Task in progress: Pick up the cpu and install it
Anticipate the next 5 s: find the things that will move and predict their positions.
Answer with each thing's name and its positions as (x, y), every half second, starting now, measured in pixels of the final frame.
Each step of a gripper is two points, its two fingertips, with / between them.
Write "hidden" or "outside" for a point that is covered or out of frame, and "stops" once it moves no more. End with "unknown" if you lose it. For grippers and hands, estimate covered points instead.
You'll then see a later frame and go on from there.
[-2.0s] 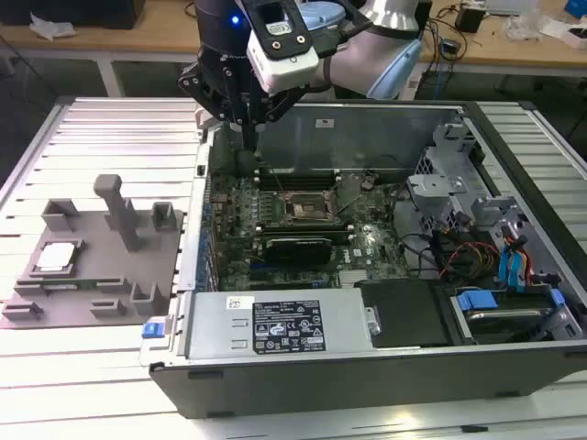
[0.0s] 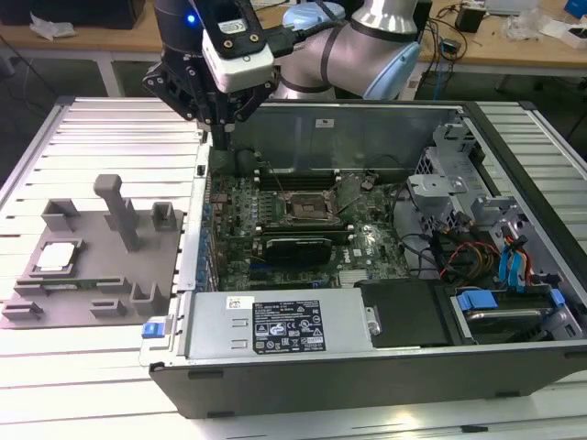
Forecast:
gripper: (223, 150)/(222, 150) (207, 150)/(207, 150) (199, 150)/(199, 150) (189, 150)/(188, 150) (172, 150)/(172, 150) (147, 151)/(146, 151) (128, 154)/(128, 154) (116, 157)/(116, 157) (99, 166)/(98, 166) (86, 173)/(86, 173) (72, 181)/(72, 181)

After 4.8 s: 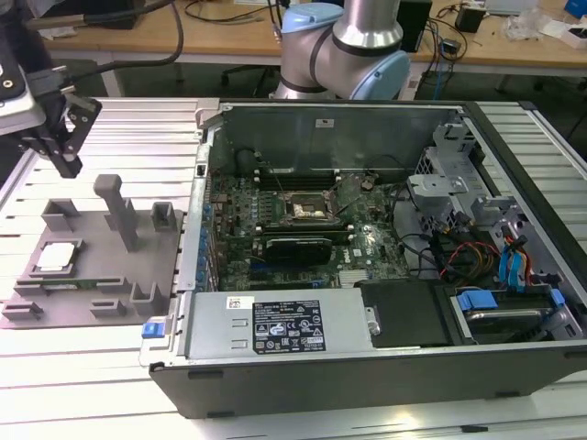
gripper: (77, 178)/(77, 178) (65, 184)/(65, 184) (61, 189)/(61, 189) (57, 196)/(56, 196) (55, 199)/(54, 199) (54, 199)/(54, 199) (54, 200)/(54, 199) (49, 200)/(49, 200) (39, 202)/(38, 202) (24, 205)/(24, 205) (12, 208)/(11, 208)

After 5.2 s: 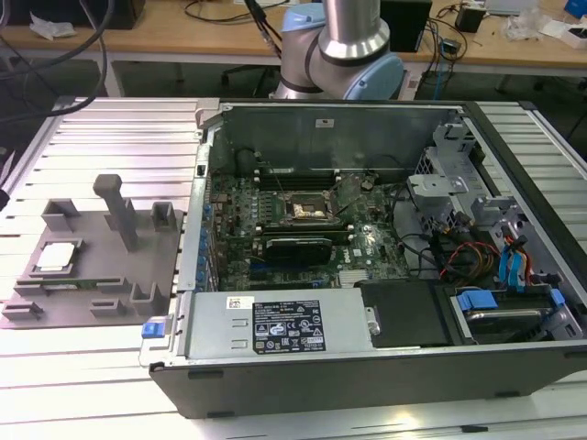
gripper: (9, 209)/(9, 209) (11, 216)/(10, 216) (29, 227)/(29, 227) (35, 234)/(35, 234) (43, 240)/(43, 240) (51, 244)/(50, 244) (54, 248)/(53, 248) (54, 250)/(54, 250) (61, 250)/(47, 250) (69, 249)/(38, 249) (70, 251)/(39, 250)

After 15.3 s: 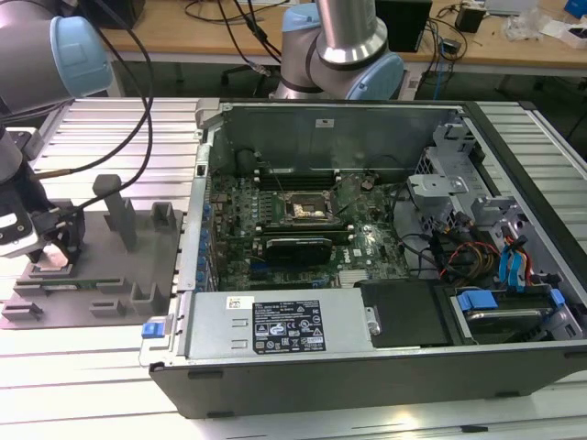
silver square CPU: (55, 256) (54, 255) (51, 251) (42, 242) (33, 231) (22, 218) (15, 207) hidden hidden hidden hidden
gripper: (78, 259)/(48, 260) (78, 259)/(48, 260) (76, 255)/(45, 256) (69, 247)/(37, 248) (62, 235)/(28, 236) (54, 222)/(19, 222) (44, 207)/(8, 208) (35, 193)/outside (22, 173)/outside (11, 155)/outside outside

